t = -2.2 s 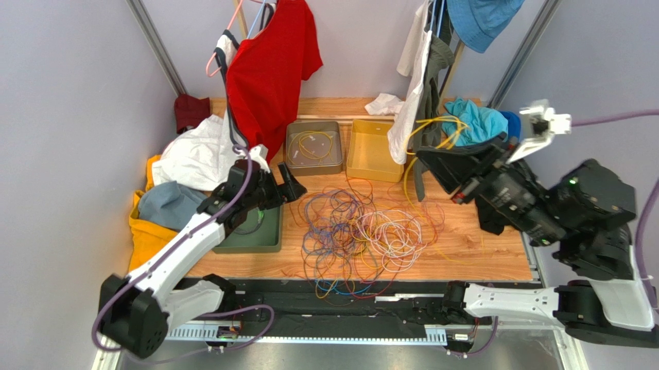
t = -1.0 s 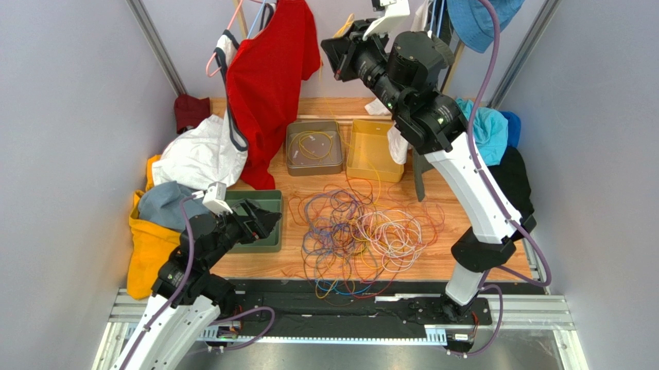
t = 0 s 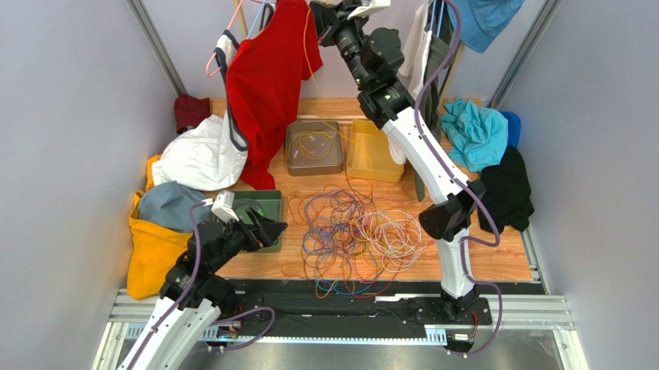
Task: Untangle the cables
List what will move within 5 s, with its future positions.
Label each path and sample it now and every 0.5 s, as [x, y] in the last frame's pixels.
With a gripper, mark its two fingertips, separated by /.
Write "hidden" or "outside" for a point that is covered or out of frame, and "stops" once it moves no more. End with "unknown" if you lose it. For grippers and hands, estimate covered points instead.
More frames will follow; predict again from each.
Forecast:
yellow cable: [319, 101] [314, 99] [303, 106] [310, 135] [312, 146] [314, 154] [315, 156] [316, 154] [316, 149] stops
robot's left gripper: [268, 228]/[286, 223] [269, 227]/[286, 223] [271, 227]/[288, 223] [271, 226]/[288, 222] [271, 226]/[288, 222] [271, 227]/[288, 223] [271, 228]/[288, 224] [270, 228]/[288, 224] [269, 221]/[289, 216] [272, 215]/[292, 209] [272, 213]/[292, 209]
robot's right gripper: [317, 0]/[317, 0] [311, 24]/[311, 24] outside [310, 86]/[310, 86] [317, 115]/[317, 115] [310, 142]/[310, 142] [296, 143]/[296, 143] [304, 134]/[318, 132] [313, 117]/[337, 114] [342, 144]/[343, 144] [333, 140]/[333, 140]

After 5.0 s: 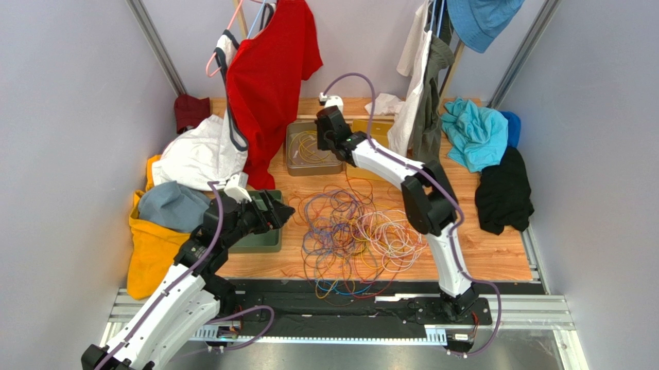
blue cable: [327, 228] [327, 228] [327, 228] [327, 228] [327, 228] [326, 224] [321, 209] [304, 164] [274, 209] [259, 217] [250, 220]
robot's left gripper: [273, 214]/[293, 209] [271, 212]/[292, 208] [280, 205]/[302, 202] [314, 220]/[326, 221] [329, 242]/[341, 245] [330, 245]/[330, 245] [320, 173]/[320, 173] [307, 114]/[307, 114] [267, 163]/[267, 163] [244, 180]/[244, 180] [232, 194]/[232, 194]
robot's right gripper: [323, 137]/[323, 137] [320, 135]/[323, 135] [341, 128]/[349, 127] [360, 191]/[368, 190] [375, 219]/[382, 218] [375, 222]/[382, 221] [365, 232]/[373, 229] [361, 236]/[369, 231] [372, 237]/[379, 233] stops

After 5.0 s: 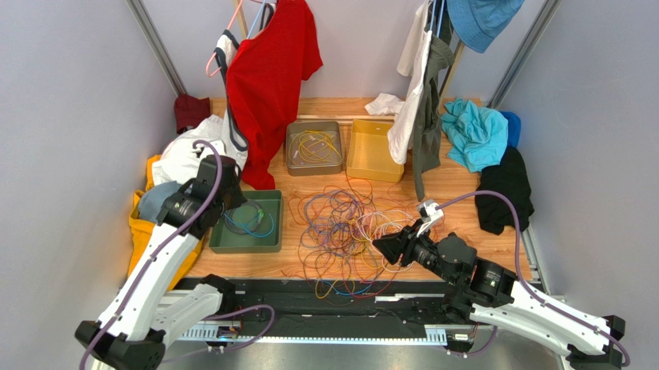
thin red cable: [345, 218] [345, 218] [345, 218] [345, 218] [345, 218] [346, 215] [348, 203] [348, 195] [345, 220] [345, 219] [343, 214]
yellow cable: [347, 259] [347, 259] [347, 259] [347, 259] [347, 259] [350, 254] [362, 235] [359, 224] [348, 264] stops
robot's left gripper: [236, 193]/[236, 193] [224, 201]/[246, 191] [265, 186]/[290, 181] [323, 222]/[344, 225] [330, 230]/[343, 232] [342, 228]/[342, 228] [363, 176]/[363, 176] [360, 162]/[360, 162] [376, 227]/[376, 227] [332, 201]/[360, 213] [294, 219]/[323, 222]
robot's right gripper: [374, 241]/[381, 237] [374, 242]/[381, 238] [373, 242]/[380, 238] [372, 243]/[379, 240] [372, 244]/[380, 241] [375, 243]/[383, 240] [386, 238]/[392, 235] [389, 236]/[396, 233] [398, 233]/[406, 231] [403, 231]/[411, 230] [386, 237]/[397, 236]

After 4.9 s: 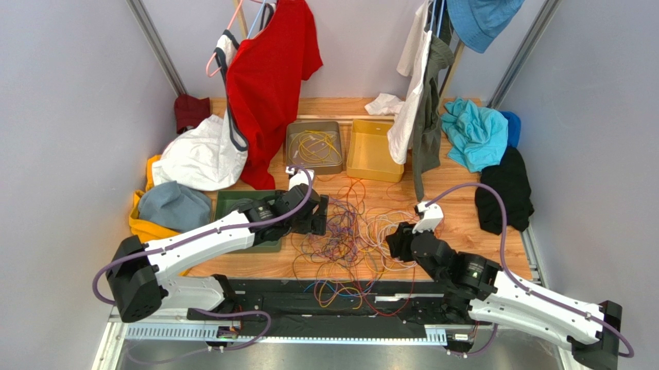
thin red cable: [343, 214] [343, 214] [342, 212] [338, 200] [356, 139] [369, 100] [374, 111] [373, 93] [369, 130] [374, 152] [375, 154]
robot's left gripper: [294, 219]/[323, 223] [299, 215]/[326, 214] [306, 203]/[324, 202] [310, 181]/[310, 181] [321, 112]/[321, 112] [353, 121]/[353, 121] [354, 125]/[354, 125] [361, 92]/[361, 92] [370, 115]/[370, 115] [358, 140]/[374, 141] [320, 149]/[347, 150]
robot's right gripper: [387, 237]/[399, 236] [384, 234]/[395, 232] [385, 233]/[395, 232] [386, 232]/[395, 231] [383, 233]/[392, 231] [387, 224]/[395, 221] [408, 222]/[416, 221] [416, 219]/[423, 218] [421, 217]/[429, 216] [421, 217]/[429, 216] [414, 221]/[422, 220]

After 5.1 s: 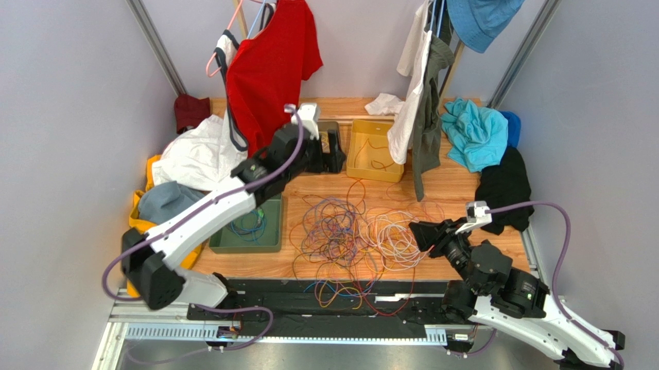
yellow cable: [348, 265] [348, 265] [349, 264] [356, 259] [356, 263] [353, 265] [351, 265] [350, 265] [350, 263] [373, 226] [359, 252]
white cable: [396, 238] [396, 238] [398, 239] [406, 240] stops
tangle of multicoloured cables: [341, 243] [341, 243] [343, 242] [352, 239] [354, 242] [352, 246] [351, 247] [350, 248] [350, 248] [354, 241] [353, 248]
robot's left gripper: [319, 156]/[346, 158] [300, 234]/[327, 239] [310, 240]/[336, 243] [344, 234]/[344, 234] [352, 233]/[352, 233] [350, 238]/[350, 238] [339, 239]/[339, 239] [339, 240]/[339, 240] [330, 236]/[331, 237] [288, 206]/[315, 207] [315, 201]/[334, 213]
robot's right gripper: [411, 223]/[419, 222] [395, 232]/[403, 231] [387, 235]/[394, 234] [388, 234]/[395, 233] [395, 231]/[403, 231] [376, 226]/[390, 224] [371, 219]/[383, 217] [356, 228]/[368, 224] [369, 212]/[369, 212] [396, 168]/[396, 168] [371, 202]/[371, 202]

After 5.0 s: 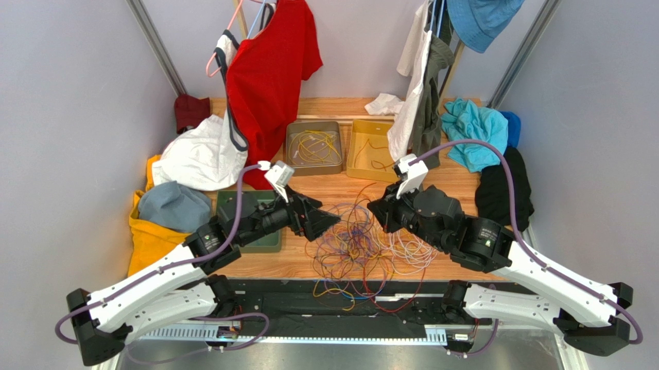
yellow cable: [358, 253] [358, 253] [358, 253] [363, 238] [388, 170] [397, 168] [371, 169] [331, 146] [314, 140] [314, 145] [316, 147]
robot's left gripper: [322, 203]/[339, 216] [344, 208]/[354, 218] [341, 207]/[341, 207] [326, 200]/[326, 200] [311, 221]/[311, 221] [296, 224]/[306, 224] [275, 192]/[301, 192] [272, 211]/[297, 211] [272, 212]/[297, 212] [270, 215]/[296, 215] [272, 218]/[297, 218]
robot's right gripper: [370, 203]/[370, 203] [363, 204]/[363, 204] [367, 208]/[367, 208] [375, 204]/[375, 204] [420, 123]/[420, 123] [441, 118]/[441, 118] [383, 128]/[383, 128] [339, 96]/[339, 96] [314, 88]/[314, 88] [318, 105]/[318, 105] [316, 136]/[335, 133]

